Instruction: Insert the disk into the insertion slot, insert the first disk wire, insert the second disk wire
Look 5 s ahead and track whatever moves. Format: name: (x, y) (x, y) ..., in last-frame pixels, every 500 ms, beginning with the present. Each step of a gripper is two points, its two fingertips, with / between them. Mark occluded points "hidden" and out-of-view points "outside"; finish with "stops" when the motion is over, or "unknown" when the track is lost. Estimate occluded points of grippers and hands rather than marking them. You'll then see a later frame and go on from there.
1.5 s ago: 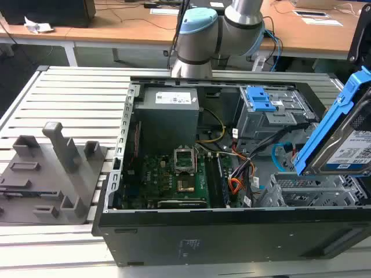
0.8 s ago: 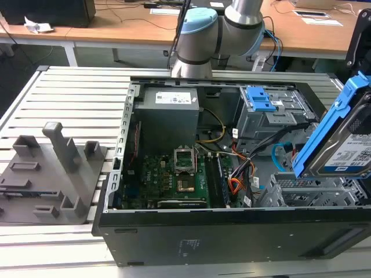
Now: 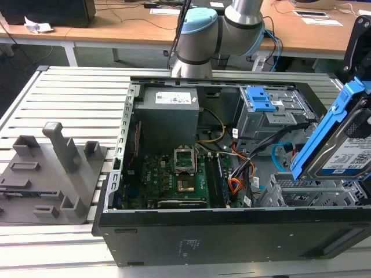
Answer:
hard disk in blue caddy: (356, 135) (355, 137) (353, 139) (352, 141) (350, 142) (348, 142) (345, 137) (342, 131) (342, 131) (341, 133) (339, 135)
gripper: (341, 116)/(354, 132) (340, 119)/(352, 135) (338, 121)/(350, 137) (336, 124)/(348, 139) (335, 126)/(346, 142) (333, 127)/(345, 143) (328, 120)/(339, 135) (326, 116)/(336, 130) (326, 116)/(336, 130) (324, 118)/(334, 132) (323, 120)/(333, 134)

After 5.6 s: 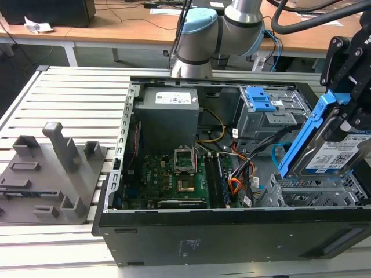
hard disk in blue caddy: (337, 138) (336, 140) (335, 142) (334, 145) (333, 146) (332, 149) (329, 152) (326, 156) (321, 162) (314, 173) (307, 183)
gripper: (321, 123)/(331, 137) (319, 125)/(329, 140) (320, 128)/(329, 143) (319, 131)/(329, 145) (318, 132)/(328, 146) (317, 132)/(327, 146) (315, 136)/(324, 150) (312, 140)/(321, 155) (311, 142)/(320, 156) (310, 140)/(321, 158) (311, 143)/(319, 156)

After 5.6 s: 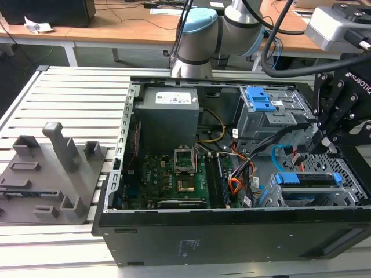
gripper: (315, 149)/(315, 149) (315, 149)/(315, 149) (318, 151)/(319, 152) (317, 156)/(317, 156) (317, 162)/(317, 163) (318, 163)/(318, 163) (318, 163)/(318, 163) (317, 161)/(320, 165) (315, 158)/(321, 168) (320, 150)/(326, 161) (318, 147)/(324, 157)

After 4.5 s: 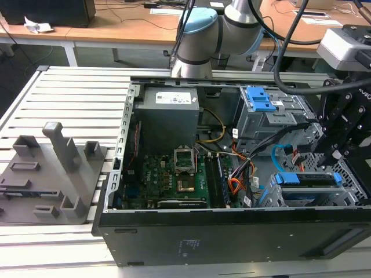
gripper: (320, 150)/(326, 161) (318, 147)/(324, 157) (311, 137)/(317, 146) (305, 127)/(311, 136) (301, 126)/(307, 135) (299, 131)/(303, 140) (301, 134)/(304, 142) (301, 138)/(305, 146) (301, 141)/(304, 150) (301, 142)/(304, 150) (302, 145)/(303, 147)

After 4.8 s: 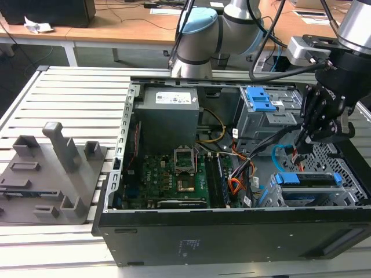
multicoloured power wire with black connector: (300, 156) (300, 156) (300, 157) (301, 158) (302, 160) (303, 162) (304, 163) (305, 164) (306, 165) (309, 166) (309, 167)
gripper: (302, 144)/(303, 148) (302, 145)/(303, 147) (302, 145)/(303, 147) (304, 149)/(306, 151) (307, 153)/(308, 156) (309, 157)/(310, 160) (309, 158)/(310, 161) (310, 161)/(312, 163) (313, 161)/(315, 164) (316, 163)/(318, 166) (316, 166)/(318, 168)

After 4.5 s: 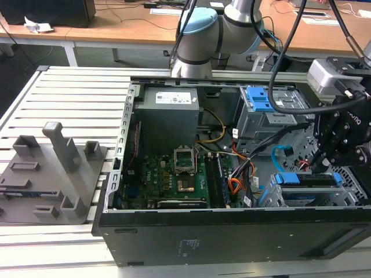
gripper: (316, 163)/(318, 166) (316, 166)/(318, 168) (317, 166)/(319, 169) (318, 167)/(320, 170) (318, 168)/(319, 170) (318, 168)/(319, 171) (319, 168)/(321, 171) (320, 169)/(321, 172) (318, 168)/(322, 174) (324, 159)/(328, 166) (334, 149)/(334, 150)

